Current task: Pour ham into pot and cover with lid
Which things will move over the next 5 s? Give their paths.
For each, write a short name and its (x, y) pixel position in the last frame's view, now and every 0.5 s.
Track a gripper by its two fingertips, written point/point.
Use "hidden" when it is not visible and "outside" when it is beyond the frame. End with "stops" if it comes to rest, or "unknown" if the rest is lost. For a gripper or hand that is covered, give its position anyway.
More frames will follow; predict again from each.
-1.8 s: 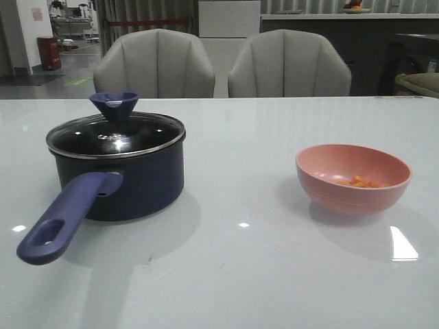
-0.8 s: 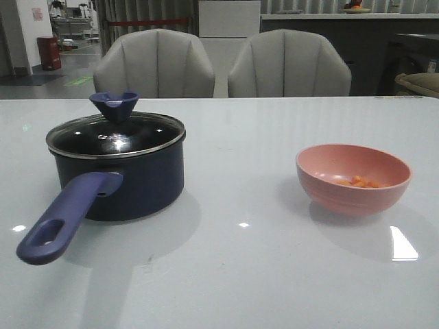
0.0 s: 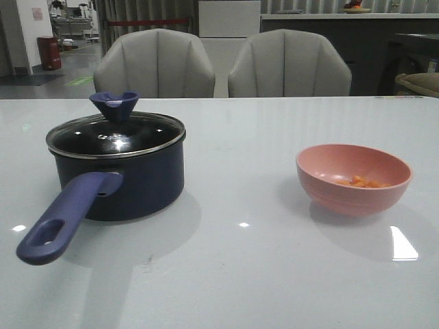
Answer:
glass lid with blue knob: (116, 129) (116, 129) (116, 129) (116, 129) (116, 129) (116, 129) (116, 129) (112, 126) (70, 106) (30, 89) (19, 125)
left gripper: outside outside outside outside outside outside (85, 117)/(148, 119) (87, 114)/(143, 114) (46, 92)/(99, 93) (5, 71)/(57, 73) outside

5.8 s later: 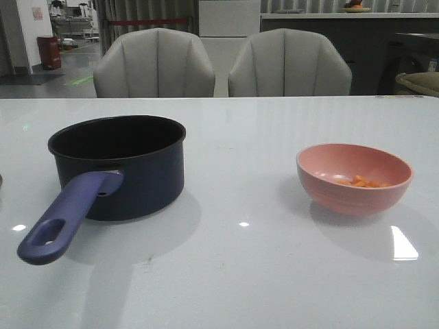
pink bowl: (354, 179) (354, 179) (354, 179) (354, 179) (354, 179) (354, 179) (354, 179) (354, 179) (340, 168) (273, 115) (207, 64)
right gripper: outside outside outside outside outside outside outside (426, 121)/(438, 123) (371, 149)/(416, 150) (307, 103)/(339, 101) (243, 58)/(262, 54)

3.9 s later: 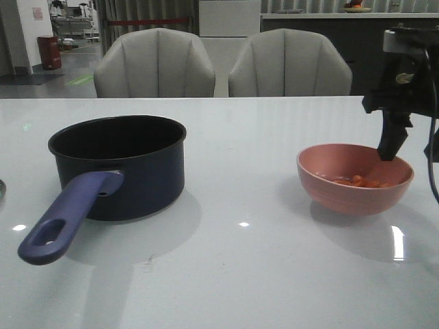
pink bowl: (354, 179) (287, 126) (221, 73) (159, 64) (128, 56) (106, 52) (101, 57) (120, 40) (170, 52) (264, 86) (336, 140)
orange ham slices: (361, 184) hidden hidden (147, 81) (129, 85) (118, 95) hidden hidden hidden hidden hidden
right gripper: (385, 159)/(432, 160) (321, 113)/(355, 112) (256, 67)/(278, 63) (195, 57)/(210, 55) (139, 37)/(163, 46) (119, 59)/(140, 67) (119, 87)/(135, 94) (123, 49)/(132, 58) (197, 47)/(215, 44) (293, 81)/(312, 76) (362, 136)/(380, 134)

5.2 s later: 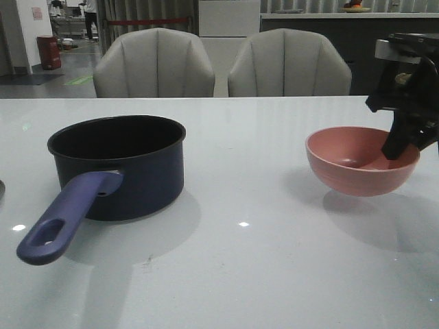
pink bowl: (363, 160) (365, 164) (367, 168) stops

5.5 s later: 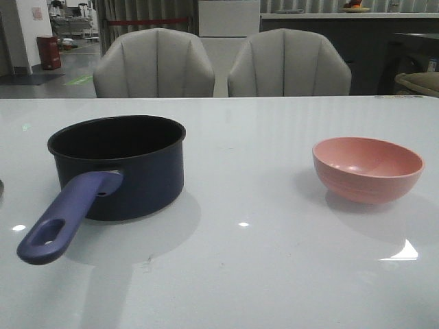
glass lid with blue knob: (1, 188) (3, 146) (5, 104) (98, 85) (116, 114) (114, 125) stops
left gripper: outside outside outside (72, 68)/(122, 72) (93, 98)/(141, 104) (92, 108)/(139, 115) (91, 108)/(141, 116) (78, 69)/(131, 77) outside outside outside

